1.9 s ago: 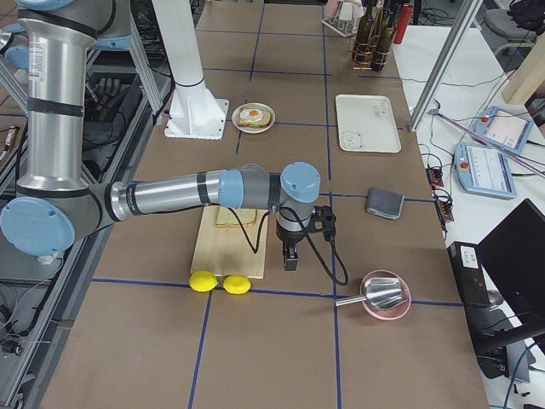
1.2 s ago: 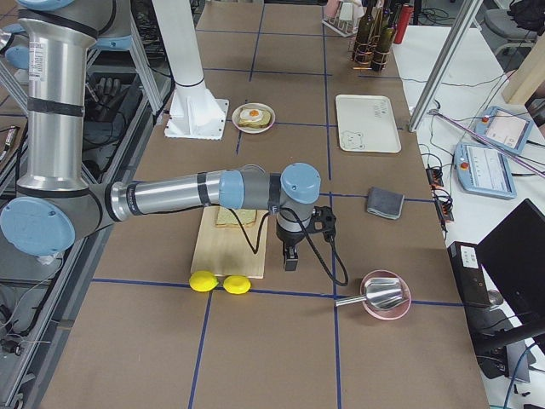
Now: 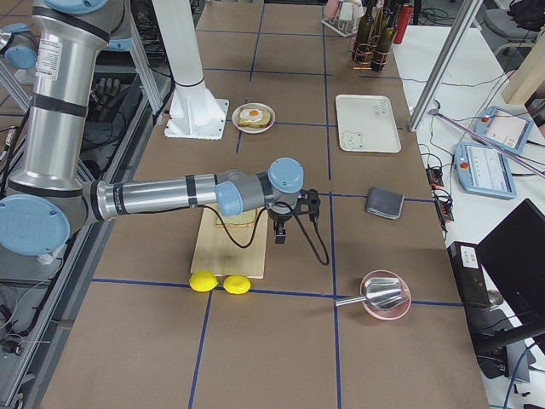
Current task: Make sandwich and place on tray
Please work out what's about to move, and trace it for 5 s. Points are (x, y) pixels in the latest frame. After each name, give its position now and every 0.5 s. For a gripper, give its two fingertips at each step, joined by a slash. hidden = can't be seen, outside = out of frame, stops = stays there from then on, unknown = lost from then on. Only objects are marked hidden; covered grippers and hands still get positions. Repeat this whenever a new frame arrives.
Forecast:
plain bread slice: (236, 216) (236, 216) (236, 216) (236, 216) (236, 216) (236, 216) (236, 216) (236, 215) (241, 198) (245, 181) (248, 162)
robot's right gripper: (278, 212)/(278, 238) (261, 209)/(259, 233) (250, 208)/(246, 230) (244, 211)/(241, 230) (238, 217)/(236, 229) (237, 219)/(235, 230) (235, 220)/(234, 229) (234, 222)/(233, 224) (233, 216)/(233, 219) (238, 195)/(237, 196) (252, 146)/(251, 147)

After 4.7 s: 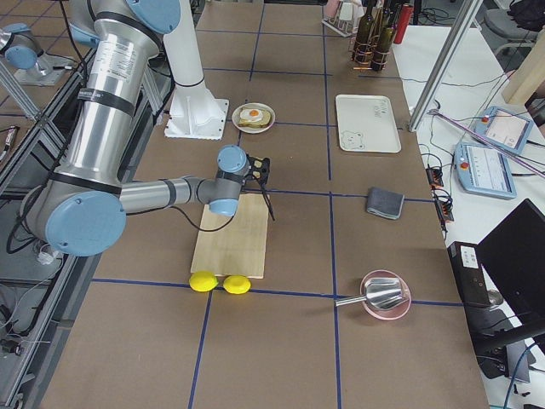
plain bread slice: (247, 174) (249, 153) (251, 132) (253, 112) stops
robot's left gripper: outside outside outside outside outside outside (304, 1)/(298, 4) (295, 31)/(291, 32) (278, 71)/(277, 71) (261, 93)/(261, 94) (254, 99)/(254, 101)
robot's right gripper: (245, 175)/(245, 177) (252, 128)/(252, 130) (247, 114)/(246, 115) (247, 115)/(247, 116) (251, 116)/(251, 117) (251, 118)/(251, 119) (256, 110)/(252, 124) (270, 116)/(264, 135) (284, 129)/(275, 149) stops

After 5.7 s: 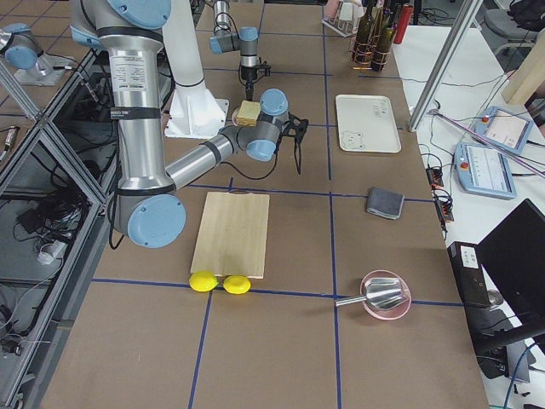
plain bread slice: (252, 112) (252, 112) (252, 112) (260, 112) (274, 113) (289, 114) (327, 116) (354, 114) (362, 112) stops
round white plate: (253, 118) (253, 118) (253, 118) (260, 118) (275, 119) (290, 120) (327, 122) (353, 120) (362, 119) stops
bread slice with fried egg: (254, 118) (254, 118) (254, 118) (261, 118) (276, 119) (290, 120) (328, 122) (355, 120) (363, 118) stops
robot's left gripper: (250, 105)/(249, 107) (250, 107)/(249, 108) (250, 108)/(250, 109) (250, 107)/(250, 107) (250, 106)/(250, 107) (270, 108)/(271, 108) (311, 117)/(312, 117) (338, 112)/(339, 112) (344, 112)/(344, 112) (344, 112)/(345, 112) (343, 110)/(351, 109)

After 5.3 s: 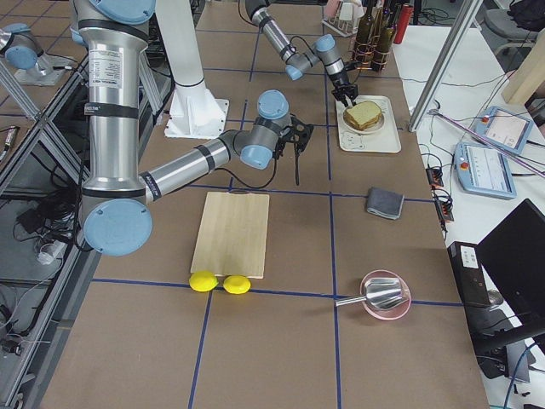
robot's left gripper: (347, 107)/(354, 106) (348, 93)/(354, 92) (333, 69)/(337, 70) (330, 26)/(328, 32) outside outside stops
robot's right gripper: (291, 133)/(281, 154) (293, 134)/(282, 155) (294, 151)/(286, 174) (301, 182)/(296, 208) (298, 214)/(296, 242) (297, 224)/(294, 253) (294, 229)/(292, 258) (291, 235)/(289, 264) (290, 241)/(290, 271) (294, 231)/(294, 260) (295, 232)/(296, 260)

